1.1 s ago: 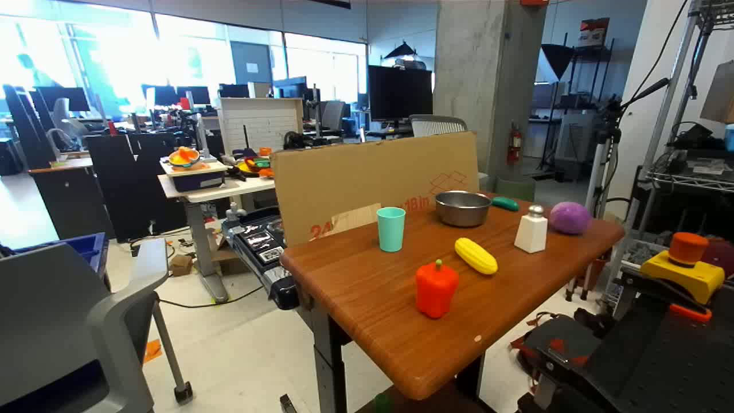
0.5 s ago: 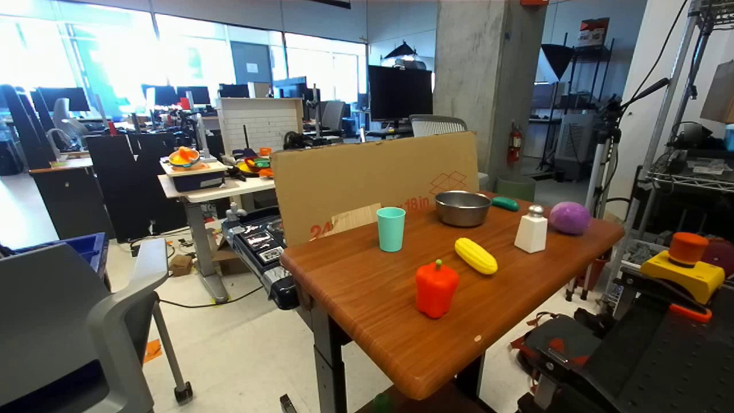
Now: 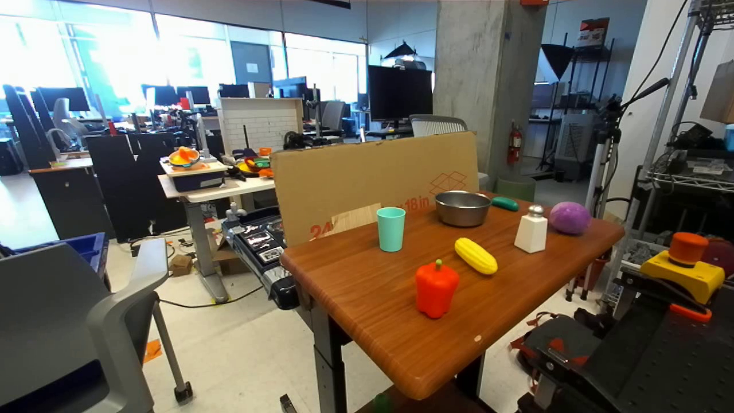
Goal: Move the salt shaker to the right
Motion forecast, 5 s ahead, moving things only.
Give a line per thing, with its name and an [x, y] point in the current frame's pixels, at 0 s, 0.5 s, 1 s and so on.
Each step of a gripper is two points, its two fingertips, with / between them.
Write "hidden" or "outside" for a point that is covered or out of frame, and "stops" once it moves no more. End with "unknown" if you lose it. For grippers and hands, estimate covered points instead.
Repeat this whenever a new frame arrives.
white salt shaker: [531, 231] [531, 231] [531, 231] [531, 231] [531, 231] [531, 231] [533, 226] [546, 192] [559, 158] [572, 135] [581, 154]
gripper: outside outside outside [647, 81]/[621, 80] [606, 143]/[576, 152] [574, 188]/[540, 198] [554, 209]/[521, 220] [530, 220]/[515, 225] [531, 163]/[516, 162] [591, 122]/[575, 120] [611, 145]/[594, 144]

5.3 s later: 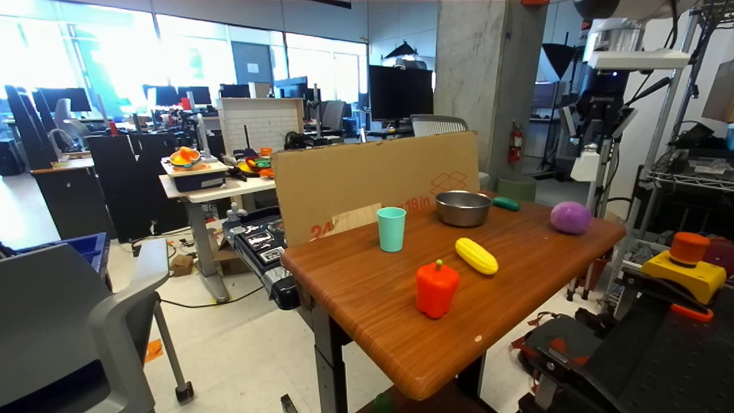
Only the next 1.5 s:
white salt shaker: [586, 164] [556, 183] [544, 194] [537, 197]
gripper: [595, 158]/[578, 157] [562, 176]/[547, 176] [550, 189]/[536, 189] [550, 172]/[522, 171]

